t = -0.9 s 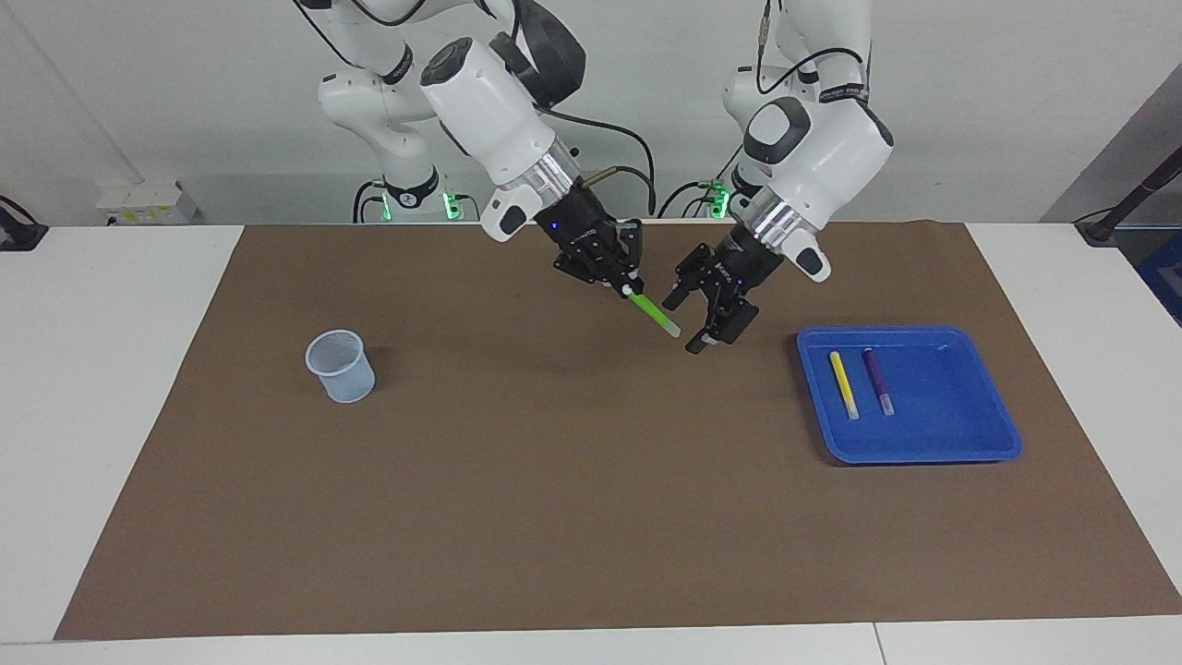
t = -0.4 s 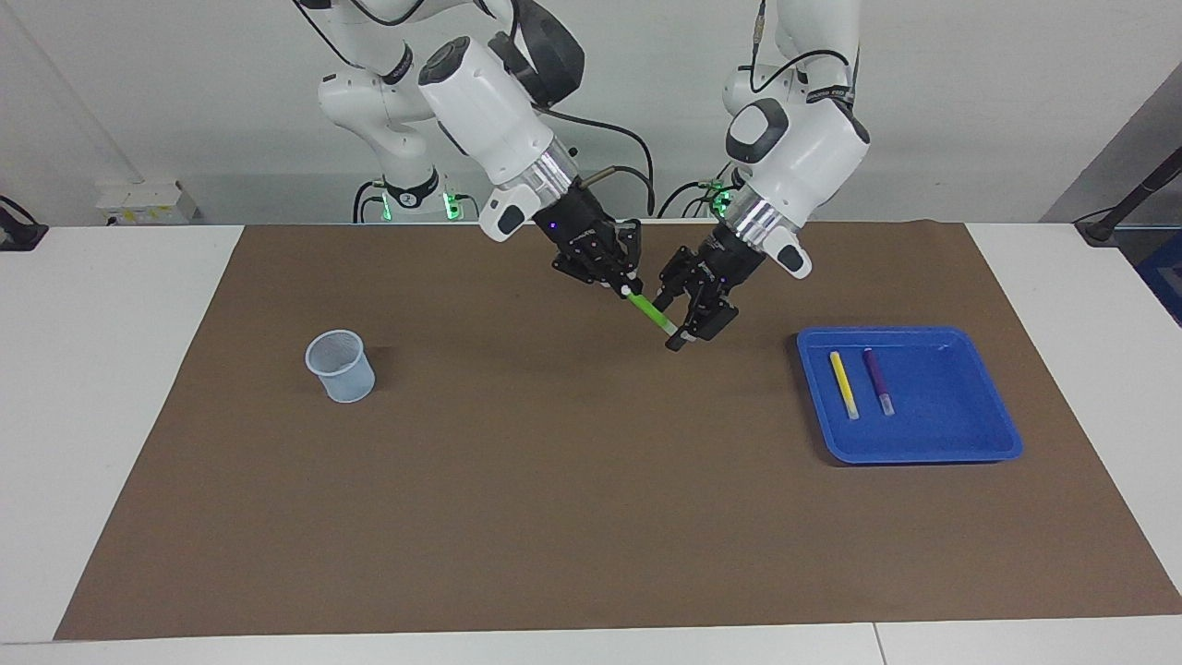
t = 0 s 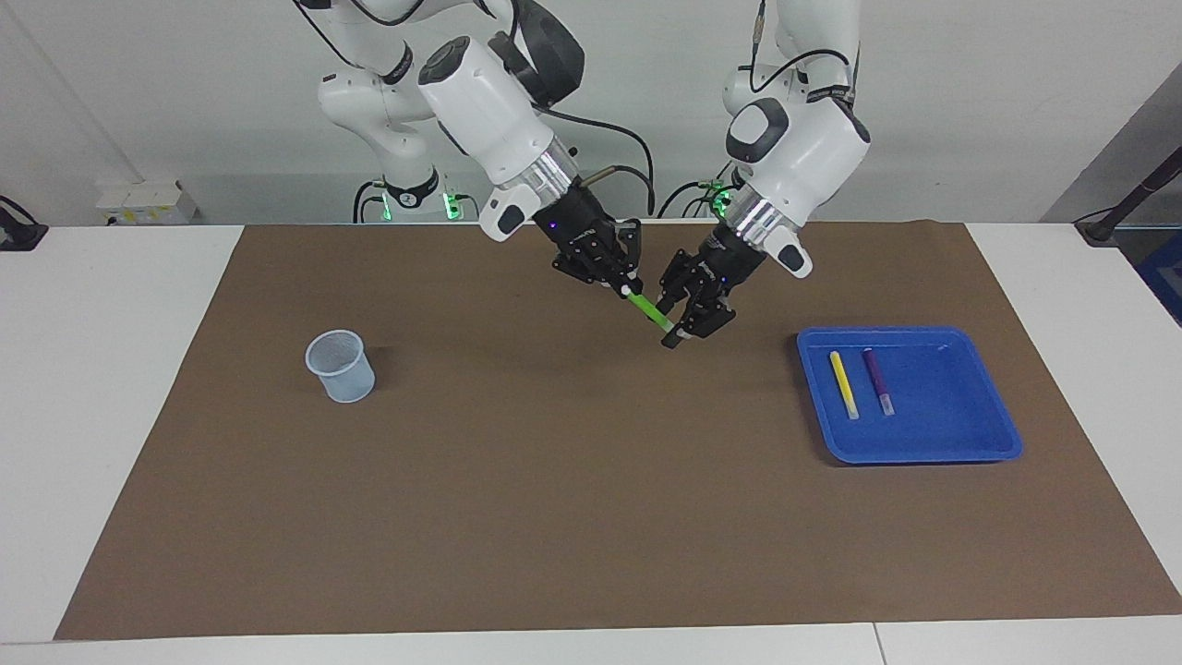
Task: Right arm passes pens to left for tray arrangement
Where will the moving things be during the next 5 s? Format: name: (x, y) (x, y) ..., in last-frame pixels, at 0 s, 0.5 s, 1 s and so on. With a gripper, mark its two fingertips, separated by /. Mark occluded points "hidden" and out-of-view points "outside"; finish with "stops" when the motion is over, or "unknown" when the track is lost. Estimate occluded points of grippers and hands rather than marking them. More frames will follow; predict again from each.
green pen: (652, 312) (648, 316) (649, 316) (677, 312) (738, 299) (821, 292) (901, 295) (919, 310) (924, 344) (918, 368) (912, 375)
robot's left gripper: (660, 339)/(654, 329) (657, 336)/(652, 329) (658, 337)/(654, 329) (684, 335)/(683, 328) (738, 322)/(742, 318) (822, 313)/(831, 311) (900, 314)/(910, 313) (923, 345)/(933, 344) (922, 378)/(931, 377) (916, 392)/(925, 391) (904, 392)/(940, 387)
robot's right gripper: (627, 295)/(638, 292) (625, 297)/(635, 293) (603, 299)/(646, 285) (476, 317)/(536, 303) (342, 273)/(406, 261) (317, 244)/(384, 236) (311, 253)/(379, 244) (304, 269)/(371, 261) (286, 271)/(354, 265) (290, 264)/(358, 257) (279, 246)/(349, 239)

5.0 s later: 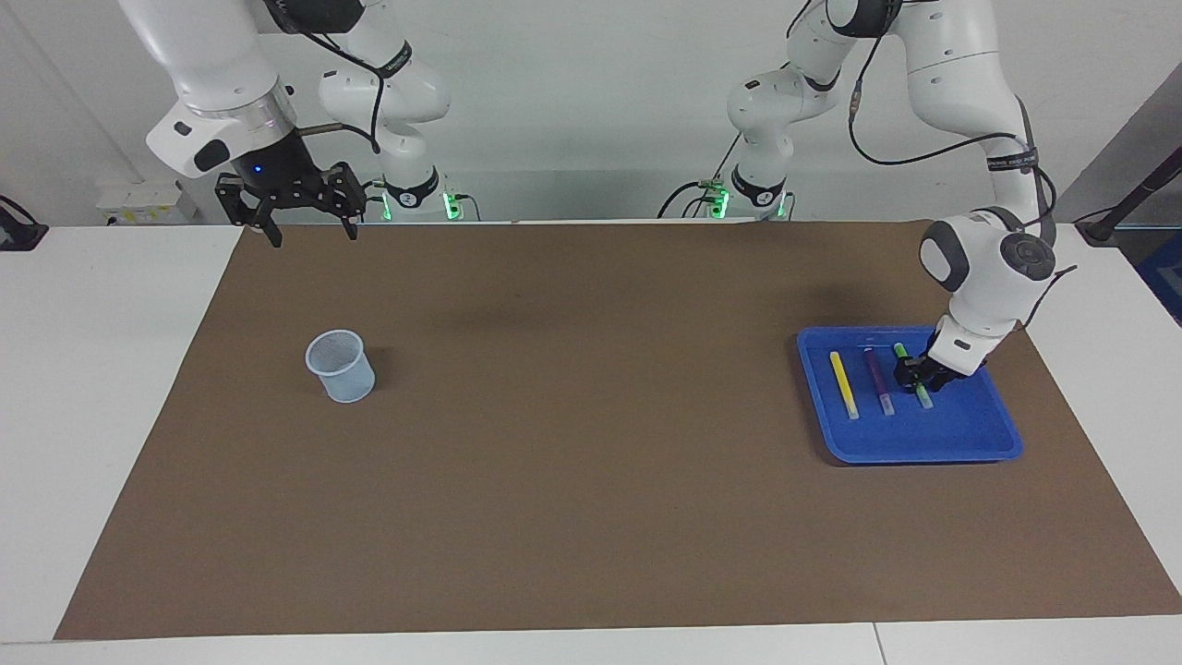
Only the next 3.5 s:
robot's left gripper: (904, 392)/(940, 388) (910, 385)/(959, 379) (936, 365)/(989, 358) (947, 329)/(1004, 321) (932, 289)/(990, 280) (913, 256)/(973, 249) (889, 247)/(949, 240) (891, 248)/(952, 244)
robot's right gripper: (279, 245)/(349, 239) (281, 253)/(350, 246) (234, 255)/(302, 253) (248, 255)/(317, 252) (240, 247)/(310, 245) stops

